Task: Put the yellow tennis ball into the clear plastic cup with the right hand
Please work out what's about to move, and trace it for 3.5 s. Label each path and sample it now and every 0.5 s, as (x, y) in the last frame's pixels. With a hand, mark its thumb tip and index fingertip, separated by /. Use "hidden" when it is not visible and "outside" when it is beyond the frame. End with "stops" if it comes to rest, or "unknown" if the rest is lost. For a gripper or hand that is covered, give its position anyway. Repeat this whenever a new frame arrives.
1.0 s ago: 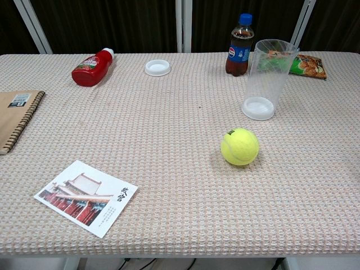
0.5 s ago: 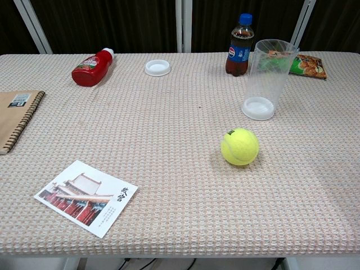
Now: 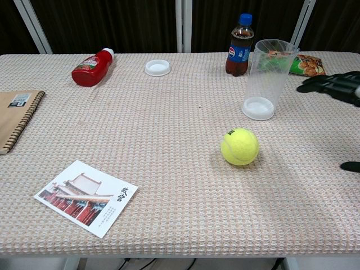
yellow tennis ball: (240, 147) (240, 147) (240, 147) (247, 105) (296, 11) (299, 33) (273, 80) (261, 99)
right robot hand: (341, 166)/(298, 89) (275, 168)/(235, 108) (250, 170)/(214, 125) (252, 125)/(228, 91) (295, 32)/(278, 0) (304, 37)/(290, 0) (297, 43)/(284, 0) outside

